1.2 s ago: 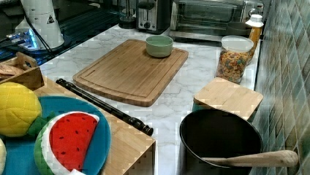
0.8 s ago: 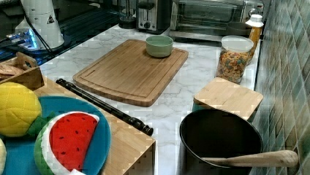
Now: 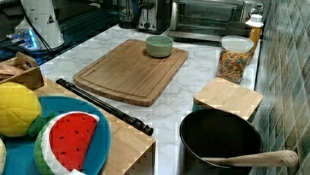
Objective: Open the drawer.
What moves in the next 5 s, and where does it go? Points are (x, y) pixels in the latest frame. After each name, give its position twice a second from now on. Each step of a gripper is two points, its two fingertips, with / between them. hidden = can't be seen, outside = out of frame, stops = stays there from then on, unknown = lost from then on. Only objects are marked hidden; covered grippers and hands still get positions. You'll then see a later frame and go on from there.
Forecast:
wooden drawer with black handle: (43, 156) (43, 156) (43, 156) (43, 156) (43, 156) (43, 156) (43, 156) (48, 152) (58, 145) (67, 139) (87, 124)
black robot gripper: outside outside (91, 77)/(125, 67) (90, 79)/(125, 69) (99, 79)/(132, 69) (95, 91)/(127, 82) (90, 102)/(122, 95) (95, 105)/(124, 100) (104, 103)/(132, 100) (114, 101)/(140, 100) (128, 91)/(152, 92)

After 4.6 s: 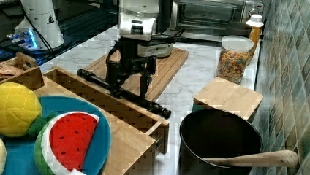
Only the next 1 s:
wooden drawer with black handle: (69, 137) (91, 121) (114, 105)
black robot gripper: (116, 100)/(142, 100) (131, 89)/(155, 90) (145, 78)/(168, 80)

